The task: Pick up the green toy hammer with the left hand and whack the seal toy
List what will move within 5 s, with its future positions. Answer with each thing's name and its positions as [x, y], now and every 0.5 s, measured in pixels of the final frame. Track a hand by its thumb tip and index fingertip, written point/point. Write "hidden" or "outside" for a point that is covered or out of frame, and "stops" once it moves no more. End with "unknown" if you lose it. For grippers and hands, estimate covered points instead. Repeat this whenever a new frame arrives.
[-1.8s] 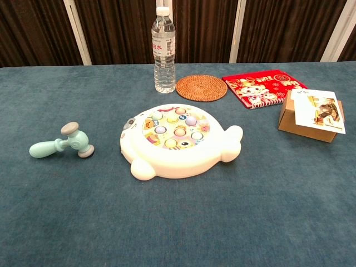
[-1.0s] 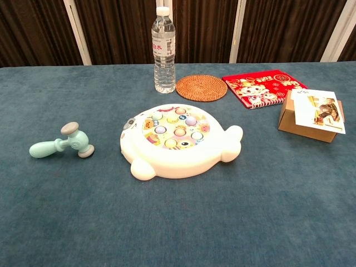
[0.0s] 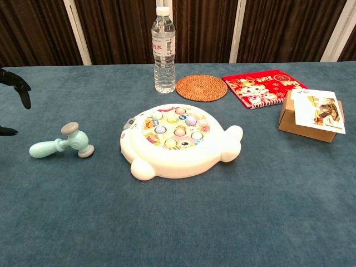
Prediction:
green toy hammer: [64, 143] [64, 143] [64, 143] [64, 143] [64, 143] [65, 141] [70, 132] [86, 107] [119, 92] [136, 90] [137, 97]
left robot hand: [17, 132]/[28, 108] [48, 133]/[53, 122] [57, 140]/[62, 130] [65, 145]/[69, 131] [70, 148]/[73, 132] [71, 146]/[74, 131] [76, 136]/[79, 121] [93, 111]/[96, 95] [127, 95]/[129, 81] [144, 95]/[148, 80] [146, 101]/[150, 87]

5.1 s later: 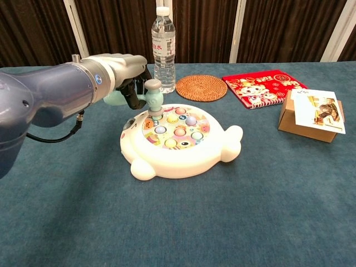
green toy hammer: [137, 98] [142, 98] [158, 92] [158, 99] [150, 98] [94, 102] [59, 118] [53, 136] [54, 145] [48, 152] [50, 148]
left robot hand: [145, 102]/[150, 88] [151, 103]/[156, 89] [167, 96]/[173, 81] [166, 104]/[172, 90] [158, 102]/[164, 88] [103, 106]/[108, 90] [67, 122]/[73, 106] [60, 141]/[66, 125] [62, 152]/[69, 135] [62, 161]/[69, 141] [61, 156]/[68, 137]

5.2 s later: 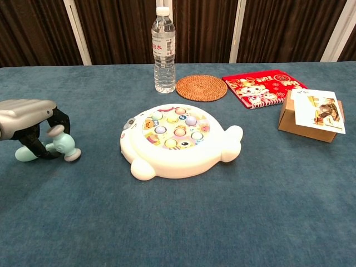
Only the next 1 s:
left robot hand: [60, 155]/[68, 135] [48, 160]/[66, 123] [27, 149]/[47, 89]

